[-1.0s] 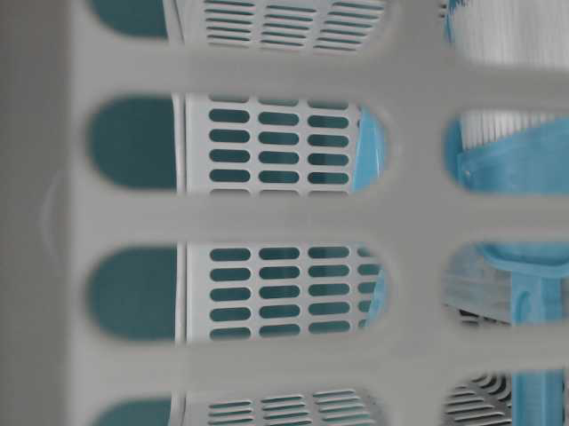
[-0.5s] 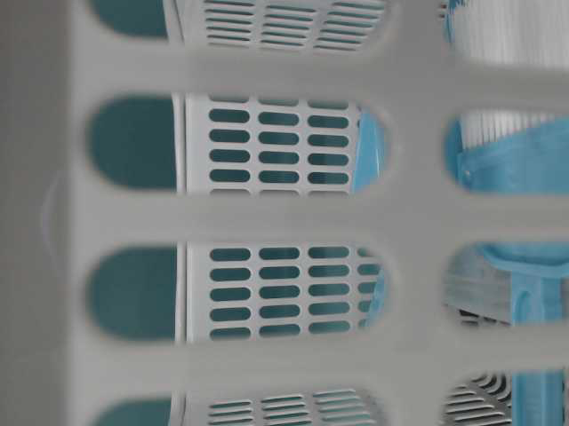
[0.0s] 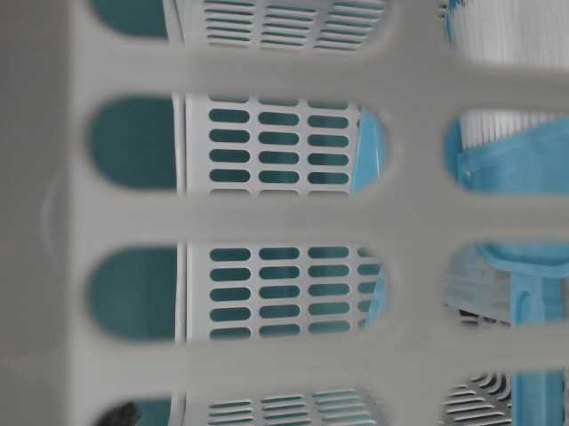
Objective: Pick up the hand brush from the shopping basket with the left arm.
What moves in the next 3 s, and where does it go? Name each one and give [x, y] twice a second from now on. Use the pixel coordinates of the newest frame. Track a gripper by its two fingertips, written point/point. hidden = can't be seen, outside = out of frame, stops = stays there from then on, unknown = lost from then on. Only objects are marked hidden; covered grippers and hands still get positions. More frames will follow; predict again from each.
blue hand brush with white bristles: [526, 193] [526, 193] [526, 193] [526, 193] [526, 193] [526, 193] [513, 186]
robot gripper: outside [238, 341]/[229, 377] [418, 330]/[472, 382] [486, 340]/[553, 385] outside outside outside

